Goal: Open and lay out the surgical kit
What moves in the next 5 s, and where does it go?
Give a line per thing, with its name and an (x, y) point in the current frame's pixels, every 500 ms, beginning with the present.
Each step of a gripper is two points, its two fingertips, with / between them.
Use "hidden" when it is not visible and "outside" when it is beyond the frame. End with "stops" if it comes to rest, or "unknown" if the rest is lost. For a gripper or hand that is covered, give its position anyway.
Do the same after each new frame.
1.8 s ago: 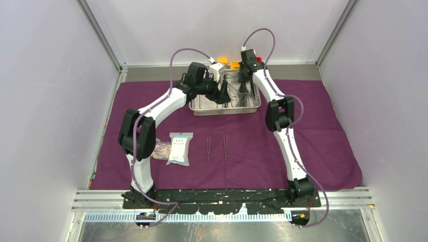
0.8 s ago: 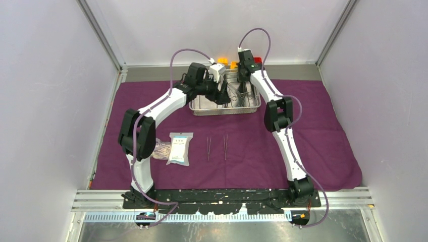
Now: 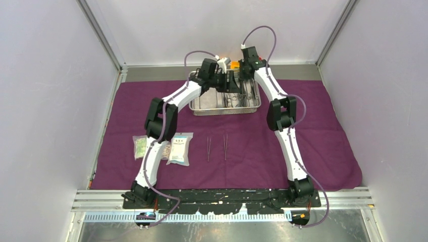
robot's left gripper: (233, 91)/(240, 91) (237, 87)/(244, 87) (239, 90)/(246, 90) (237, 89)/(244, 91) (235, 79)/(243, 83) (229, 85)/(237, 90) (226, 90)/(235, 95) (224, 92)/(232, 98) (223, 91)/(232, 97) (222, 93)/(231, 99) (221, 95)/(230, 101)
robot's right gripper: (242, 78)/(242, 78) (244, 76)/(244, 76) (244, 76)/(244, 76) (243, 78)/(244, 78) (241, 79)/(246, 79) (239, 77)/(245, 78) (237, 82)/(243, 82) (239, 81)/(241, 81) (237, 80)/(245, 79) (248, 67)/(260, 66) (248, 84)/(260, 82)

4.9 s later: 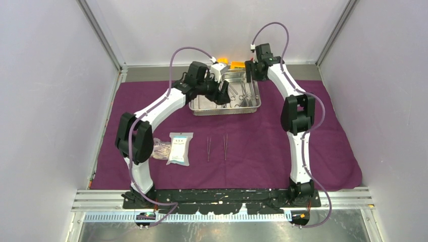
steel two-compartment tray: (225, 93) (225, 93) (231, 93) (240, 96) (249, 98) (255, 100) stops
slim flat steel instrument: hidden hidden (234, 94) (243, 97) (252, 100) (258, 102) stops
steel scissors and clamps: (238, 96) (238, 96) (245, 96) (254, 99) (263, 101) (269, 104) stops
robot's right gripper: (248, 82)/(261, 80) (253, 90)/(256, 89) (259, 91)/(261, 91) (278, 95)/(280, 95) (285, 100)/(287, 100) (283, 87)/(292, 86) (271, 82)/(278, 81) (270, 89)/(275, 88) stops

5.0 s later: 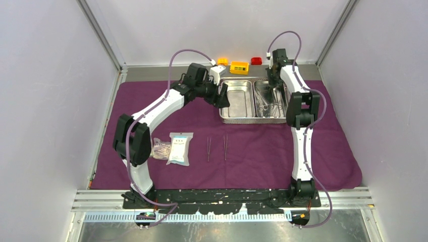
robot's left gripper: (220, 98)/(229, 105) (230, 92)/(239, 96) (256, 92)/(263, 95) (255, 96)/(262, 99) (253, 93)/(260, 97) (251, 96)/(258, 101) (250, 98)/(256, 102) (248, 98)/(255, 103) (250, 95)/(257, 99) (254, 95)/(261, 98) (261, 91)/(267, 93)

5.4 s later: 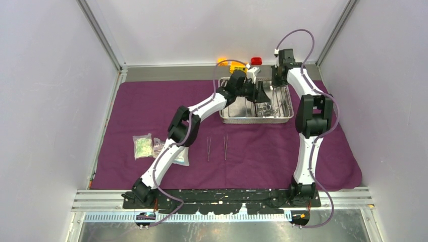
robot's left gripper: (264, 99)/(270, 100) (268, 96)/(274, 98) (270, 95)/(275, 97) (275, 99)/(278, 100) (269, 101)/(274, 105) (262, 83)/(269, 90) (240, 94)/(249, 104) (233, 102)/(242, 112) stops
robot's right gripper: (274, 87)/(274, 87) (275, 88)/(275, 88) (275, 87)/(275, 87) (275, 89)/(275, 89) (278, 84)/(284, 85) (274, 84)/(281, 84) (263, 86)/(270, 86) (255, 87)/(260, 86) stops

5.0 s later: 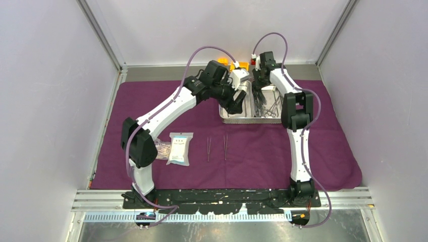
slim flat steel instrument: (258, 102) (259, 100) (260, 100) (260, 100) (262, 98) (265, 95) (269, 90) (277, 117) (284, 143) (286, 145) (275, 144)
robot's left gripper: (233, 101)/(242, 112) (234, 101)/(242, 112) (234, 102)/(243, 112) (234, 102)/(243, 113) (230, 99)/(240, 109) (227, 94)/(240, 102) (233, 90)/(245, 96) (224, 91)/(237, 97) (213, 104)/(226, 111) stops
robot's right gripper: (257, 88)/(259, 88) (260, 88)/(262, 87) (260, 88)/(263, 88) (261, 88)/(262, 88) (262, 88)/(262, 88) (264, 78)/(264, 78) (268, 79)/(268, 79) (281, 99)/(281, 99) (284, 129)/(284, 129) (285, 134)/(285, 134) (276, 131)/(276, 131)

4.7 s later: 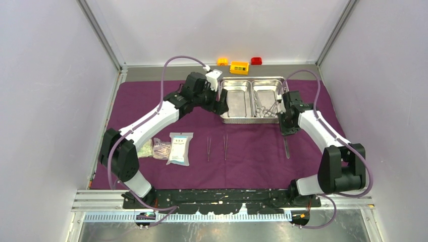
slim flat steel instrument: (286, 146) (268, 143) (253, 146) (250, 147) (248, 147) stops
robot's left gripper: (215, 103)/(228, 109) (212, 102)/(225, 109) (199, 106)/(213, 112) (200, 106)/(214, 112) (201, 107)/(214, 112) (201, 106)/(214, 112) (201, 106)/(214, 112) (201, 106)/(214, 112) (199, 100)/(215, 107) (202, 93)/(217, 99) (205, 98)/(219, 105)
robot's right gripper: (285, 135)/(285, 135) (269, 130)/(269, 130) (252, 134)/(252, 134) (251, 136)/(251, 136) (248, 136)/(248, 136) (246, 136)/(246, 136) (245, 136)/(246, 136) (243, 136)/(249, 136) (243, 108)/(253, 106) (260, 89)/(267, 88) (255, 88)/(261, 87)

